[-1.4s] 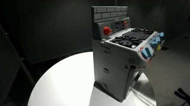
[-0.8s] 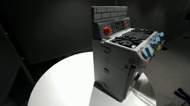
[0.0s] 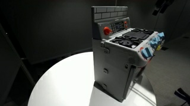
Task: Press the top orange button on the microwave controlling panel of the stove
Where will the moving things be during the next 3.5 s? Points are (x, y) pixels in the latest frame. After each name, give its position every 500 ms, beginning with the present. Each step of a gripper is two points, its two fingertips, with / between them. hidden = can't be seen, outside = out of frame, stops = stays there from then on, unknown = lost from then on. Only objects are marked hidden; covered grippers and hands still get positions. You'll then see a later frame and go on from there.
black robot gripper: (154, 15)/(161, 13) (144, 18)/(153, 16) (137, 21)/(146, 19) (131, 23)/(139, 21) (128, 23)/(136, 21) (127, 23)/(135, 21) (132, 21)/(140, 20) (146, 19)/(154, 18)

